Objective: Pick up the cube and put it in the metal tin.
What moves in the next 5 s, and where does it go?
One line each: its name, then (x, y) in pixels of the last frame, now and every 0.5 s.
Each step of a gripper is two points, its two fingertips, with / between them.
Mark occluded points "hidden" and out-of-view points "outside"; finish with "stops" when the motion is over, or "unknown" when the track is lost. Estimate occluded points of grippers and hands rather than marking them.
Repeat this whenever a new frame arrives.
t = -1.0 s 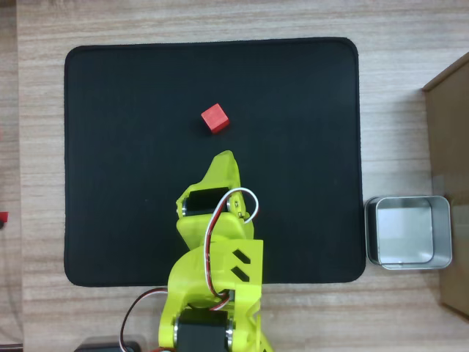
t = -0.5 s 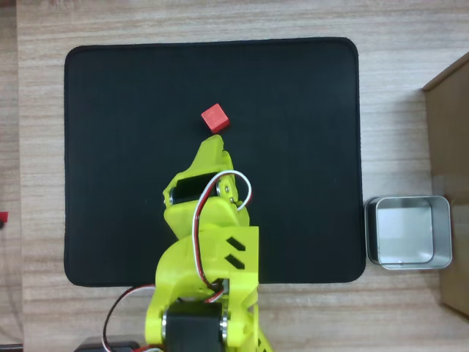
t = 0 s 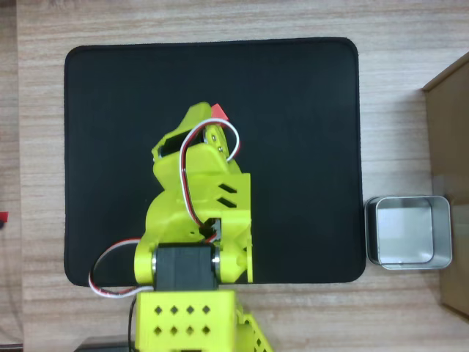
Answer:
red cube: (215, 118) (215, 118) hidden hidden hidden (347, 116) hidden (392, 212) hidden hidden (392, 212)
gripper: (214, 122)/(210, 112) (218, 127)/(205, 109) (228, 135)/(215, 118) (236, 124)/(229, 115) (263, 92)/(257, 80) (378, 128)/(377, 115) (451, 208)/(455, 195) (409, 246)/(409, 234) (427, 225)/(430, 209) (422, 150)/(422, 149) (301, 96)/(301, 96)

